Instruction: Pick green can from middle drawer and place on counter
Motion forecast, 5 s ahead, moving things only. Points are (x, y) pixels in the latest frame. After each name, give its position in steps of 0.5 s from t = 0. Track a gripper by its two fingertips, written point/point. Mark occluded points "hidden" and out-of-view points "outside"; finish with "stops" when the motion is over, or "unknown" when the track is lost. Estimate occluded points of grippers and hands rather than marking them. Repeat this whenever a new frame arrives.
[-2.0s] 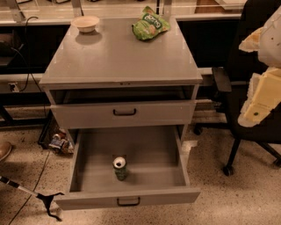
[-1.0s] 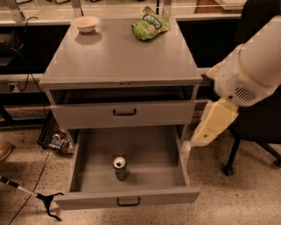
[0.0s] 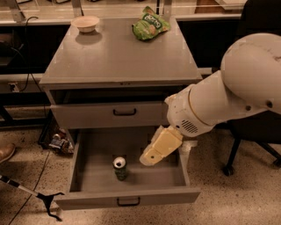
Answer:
robot gripper: (144, 161)/(166, 101) (133, 177)/(157, 122) (121, 195)/(144, 148) (118, 191)/(143, 145) (115, 185)/(141, 143) (114, 179)/(138, 142) (112, 176)/(137, 143) (112, 177)/(136, 146) (111, 179)/(135, 149) (109, 178)/(131, 151) (109, 172)/(120, 157)

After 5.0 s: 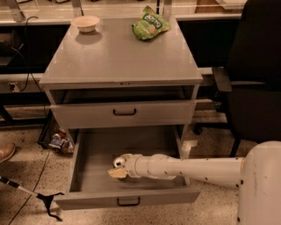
green soda can: (120, 169) (121, 168) (126, 163) (148, 155) (156, 147) (164, 131) (176, 103) (185, 93) (195, 79) (192, 61) (182, 49)
robot gripper: (109, 172)/(120, 157) (111, 169)/(119, 157) (118, 165)/(126, 152) (138, 156)/(146, 143) (146, 148)/(154, 133) (153, 131)/(162, 116) (165, 102)/(175, 87) (173, 91)/(183, 77) (183, 75)/(195, 60) (182, 57)/(192, 44) (172, 42)/(181, 32)

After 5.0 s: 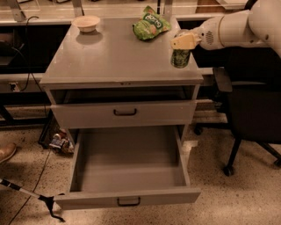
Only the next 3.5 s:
green soda can: (182, 49) (173, 49) (165, 50) (159, 51) stops
robot gripper: (172, 42)/(181, 32) (164, 42)/(173, 32) (156, 42)/(164, 32) (150, 43)/(158, 32) (148, 44)/(158, 32) (147, 47)/(162, 29) (148, 49)/(172, 22) (162, 48)/(188, 25)

